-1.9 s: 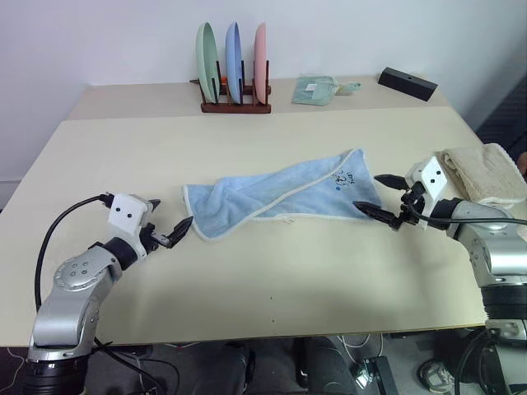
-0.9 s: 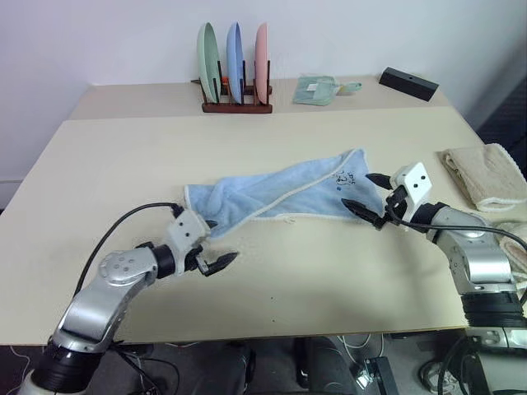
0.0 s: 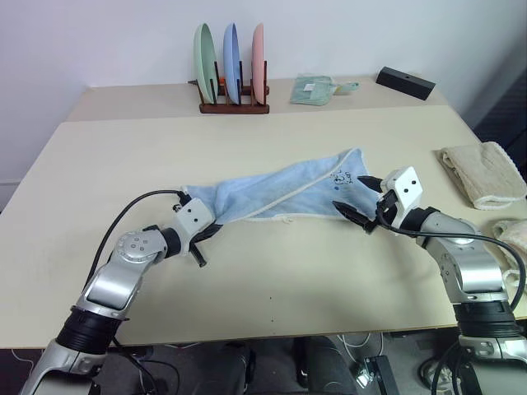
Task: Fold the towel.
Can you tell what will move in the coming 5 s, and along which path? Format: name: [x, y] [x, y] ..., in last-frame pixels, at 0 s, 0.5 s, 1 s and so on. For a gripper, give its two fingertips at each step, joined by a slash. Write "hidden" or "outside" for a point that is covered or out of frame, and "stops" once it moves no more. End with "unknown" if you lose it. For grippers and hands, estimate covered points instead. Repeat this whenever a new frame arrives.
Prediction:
light blue towel: [285, 192] [268, 204] [263, 205] [269, 195] [249, 107] [241, 157] [248, 218] [246, 219] [243, 220] stops
left gripper: [219, 223]/[223, 225] [189, 248]/[194, 250] [185, 250]/[189, 253] [167, 220]/[171, 223] [125, 108]/[129, 111] [134, 179]/[138, 183] [144, 252]/[148, 255] [149, 227]/[153, 230] [151, 230]/[155, 232] [162, 225]/[171, 233] [182, 214]/[199, 231]
right gripper: [357, 177]/[332, 202] [345, 151]/[329, 185] [333, 150]/[323, 185] [339, 146]/[336, 159] [360, 62]/[360, 67] [360, 153]/[360, 157] [372, 212]/[372, 217] [346, 188]/[347, 192] [333, 182]/[334, 186] [340, 189]/[336, 194] [354, 203]/[343, 208]

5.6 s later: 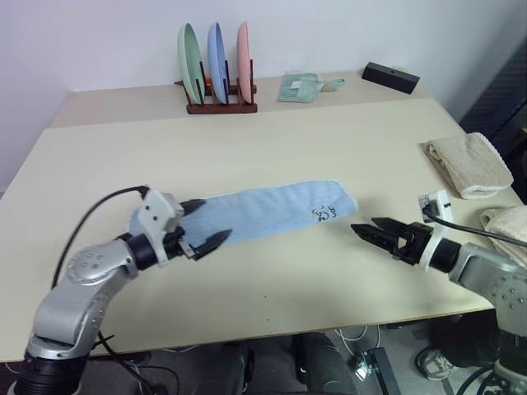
light blue towel: [242, 214] [241, 215] [265, 214] [296, 214] [283, 219] [280, 220] [280, 220] [280, 220] [280, 220] [274, 220] [261, 220]
left gripper: [206, 201]/[232, 230] [222, 212]/[247, 242] [228, 217]/[252, 247] [229, 217]/[253, 247] [231, 220]/[256, 248] [218, 218]/[244, 244] [210, 222]/[236, 245] [202, 241]/[232, 256] [212, 233]/[221, 234] [200, 225]/[203, 224] [188, 218]/[191, 218]
right gripper: [371, 219]/[350, 225] [341, 198]/[341, 210] [359, 194]/[361, 198] [373, 202]/[374, 206] [309, 222]/[310, 226] [309, 209]/[299, 228] [309, 208]/[317, 231] [315, 170]/[303, 198] [311, 164]/[293, 197] [305, 186]/[292, 222] [300, 208]/[291, 248]

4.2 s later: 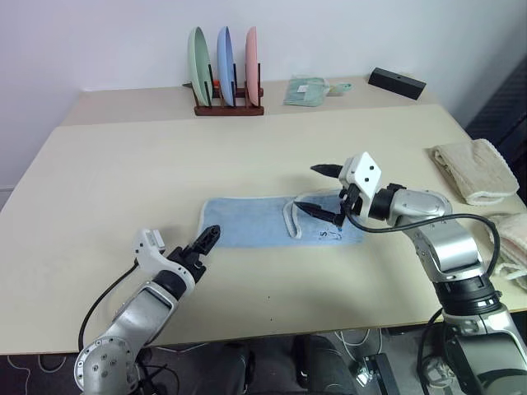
light blue towel: [282, 221] [269, 220] [257, 219] [249, 224] [249, 224] [249, 225] [249, 225] [249, 225] [281, 218] [335, 207] [389, 197]
left gripper: [216, 228]/[219, 225] [189, 223]/[192, 223] [207, 210]/[211, 211] [264, 214]/[268, 217] [237, 206]/[247, 214] [223, 198]/[231, 204] [227, 207]/[230, 210] [215, 223]/[219, 226] [216, 221]/[220, 224] [232, 209]/[236, 213] [247, 197]/[252, 202]
right gripper: [310, 168]/[293, 202] [303, 197]/[292, 235] [299, 207]/[291, 246] [300, 202]/[290, 240] [305, 199]/[297, 227] [288, 195]/[283, 209] [268, 209]/[267, 213] [289, 219]/[277, 229] [329, 216]/[314, 227] [372, 210]/[365, 218] [415, 205]/[416, 209]

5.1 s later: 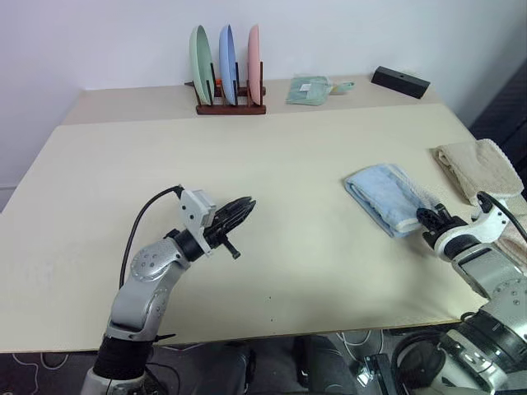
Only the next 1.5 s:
light blue towel: [392, 199] [433, 205] stops
left gripper: [251, 197]/[256, 201] [257, 196]/[261, 200] [242, 191]/[246, 195] [196, 183]/[200, 186]
right gripper: [417, 210]/[417, 214] [459, 220]/[459, 224] [469, 193]/[467, 203] [401, 173]/[377, 189]

